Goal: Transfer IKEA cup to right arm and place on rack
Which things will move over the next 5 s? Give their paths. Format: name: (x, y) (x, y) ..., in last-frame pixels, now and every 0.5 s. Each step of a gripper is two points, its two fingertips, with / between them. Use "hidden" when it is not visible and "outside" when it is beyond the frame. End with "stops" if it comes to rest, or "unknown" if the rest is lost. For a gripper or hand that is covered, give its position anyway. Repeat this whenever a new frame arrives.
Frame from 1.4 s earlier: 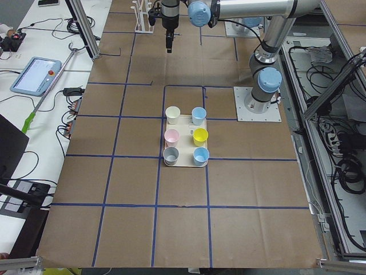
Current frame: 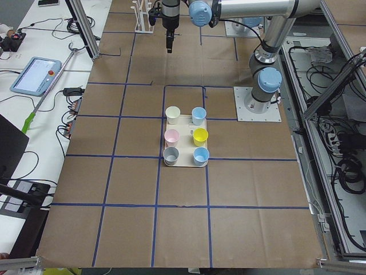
cream plastic cup: (173, 115) (173, 115) (173, 115) (173, 115) (173, 115) (173, 115) (173, 115) (173, 116) (169, 109) (162, 98) (156, 87)
robot's left gripper: (170, 53)/(171, 42) (169, 61)/(171, 49) (171, 85)/(172, 72) (172, 94)/(173, 81) (171, 107)/(172, 94) (173, 112)/(174, 99) (175, 116)/(176, 103) (175, 116)/(176, 105) (173, 111)/(173, 110) (168, 104)/(168, 104) (157, 80)/(157, 79)
robot's right gripper: outside outside outside outside outside outside outside outside outside outside (165, 3)/outside

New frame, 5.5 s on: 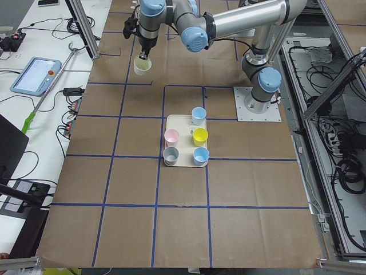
cream plastic cup: (142, 66) (140, 53) (138, 41) (140, 30) (148, 21) (151, 19) stops
robot's left gripper: (146, 61)/(147, 60) (138, 48)/(138, 48) (141, 33)/(141, 33) (147, 29)/(148, 28) (156, 19)/(157, 19) (159, 19)/(160, 18) stops
robot's right gripper: (160, 3)/(166, 8) outside/(170, 10) outside/(172, 9) outside/(172, 9) outside/(169, 12) (159, 0)/(167, 12) (158, 4)/(166, 16) (155, 8)/(163, 19) (151, 9)/(159, 20) (149, 12)/(157, 23) (148, 13)/(157, 24)

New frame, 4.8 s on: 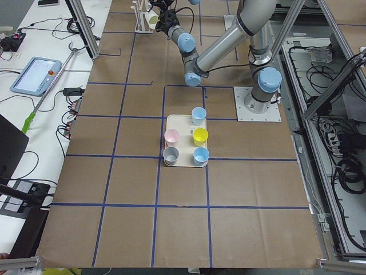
robot's left gripper: (159, 19)/(160, 18) (160, 19)/(160, 18) (159, 18)/(160, 18) (155, 20)/(159, 18) (152, 23)/(162, 17) (148, 27)/(161, 18) (143, 35)/(156, 25) (131, 49)/(141, 36) (125, 63)/(130, 50) (143, 65)/(145, 53) (167, 54)/(168, 42)
robot's right gripper: (148, 13)/(157, 24) (148, 14)/(157, 24) (149, 16)/(155, 24) (149, 16)/(155, 24) (149, 16)/(156, 24) (149, 16)/(155, 24) (147, 14)/(154, 22) (142, 4)/(147, 12) outside/(142, 2) outside outside

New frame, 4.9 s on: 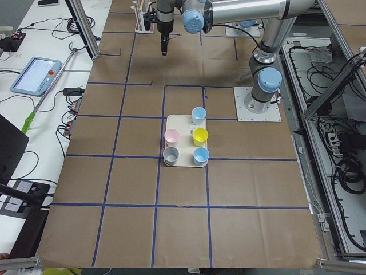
cream plastic cup: hidden hidden (129, 1) (131, 2) (132, 6) (133, 9) (134, 13) stops
light blue plastic cup: (198, 116) (198, 116) (198, 116) (198, 116) (198, 116) (198, 116) (198, 116) (198, 116) (198, 116) (196, 117) (183, 107)
robot's left gripper: (166, 55)/(167, 43) (175, 53)/(175, 41) (180, 66)/(179, 55) (192, 94)/(192, 80) (195, 102)/(194, 88) (196, 106)/(196, 92) (199, 112)/(198, 98) (201, 114)/(200, 101) (201, 114)/(201, 106) (198, 111)/(198, 110) (186, 100)/(186, 99)
robot's right gripper: outside outside outside (129, 3)/outside (131, 5)/outside (132, 5)/outside outside outside outside outside outside/(151, 4)

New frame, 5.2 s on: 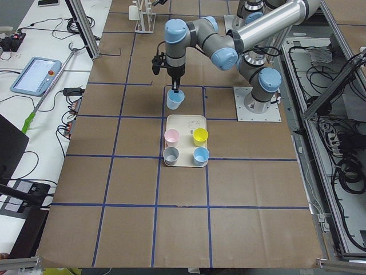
light blue plastic cup: (175, 100) (156, 84) (136, 69) (127, 54) (130, 40) (133, 26) (138, 18) (142, 15) stops
robot's left gripper: (177, 92)/(177, 92) (155, 77)/(155, 77) (135, 59)/(135, 59) (128, 47)/(128, 46) (131, 34)/(132, 34) (141, 25)/(141, 25) (148, 17)/(148, 17) (150, 13)/(150, 13) stops
robot's right gripper: outside/(153, 6) outside/(155, 7) outside/(155, 6) outside/(155, 6) outside/(154, 6) outside/(154, 8) outside/(155, 8) outside/(155, 10) outside/(154, 13) (144, 3)/(151, 15) (140, 3)/(148, 16)

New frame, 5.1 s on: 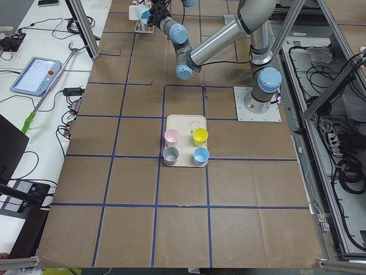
light blue plastic cup: (143, 14) (143, 14) (143, 14) (143, 14) (143, 14) (144, 14) (144, 13) (142, 10) (136, 1) hidden hidden
robot's left gripper: (151, 13)/(152, 13) (151, 13)/(152, 12) (151, 13)/(152, 12) (151, 12)/(152, 12) (147, 14)/(151, 10) (143, 16)/(150, 11) (141, 21)/(153, 11) (144, 29)/(156, 18) (137, 50)/(145, 36) (135, 69)/(138, 54) (146, 64)/(147, 52)
robot's right gripper: (140, 4)/(147, 17) (138, 7)/(146, 19) (139, 8)/(146, 20) (139, 10)/(144, 19) (139, 10)/(144, 19) (139, 10)/(145, 19) (139, 10)/(144, 19) (137, 7)/(142, 16) outside/(134, 0) outside outside

